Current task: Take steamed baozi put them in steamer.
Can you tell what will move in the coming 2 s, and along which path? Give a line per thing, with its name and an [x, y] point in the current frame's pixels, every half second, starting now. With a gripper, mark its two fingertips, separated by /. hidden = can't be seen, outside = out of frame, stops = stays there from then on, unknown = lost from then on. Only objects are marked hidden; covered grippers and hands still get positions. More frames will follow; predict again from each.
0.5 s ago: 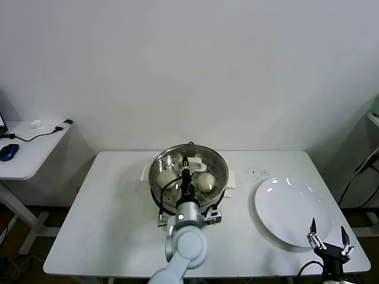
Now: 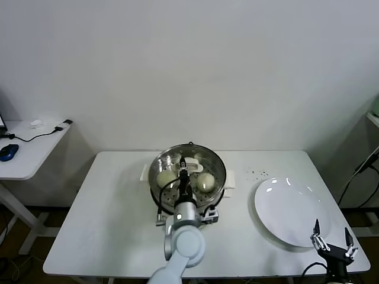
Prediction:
robot's left gripper: [182, 156]/[182, 158] [183, 157]/[184, 160] [180, 152]/[183, 165] [161, 145]/[179, 161] [103, 160]/[131, 166]
robot's right gripper: [344, 229]/[314, 220] [345, 228]/[315, 219] [343, 226]/[314, 217] [337, 221]/[308, 214] [327, 217]/[299, 212]

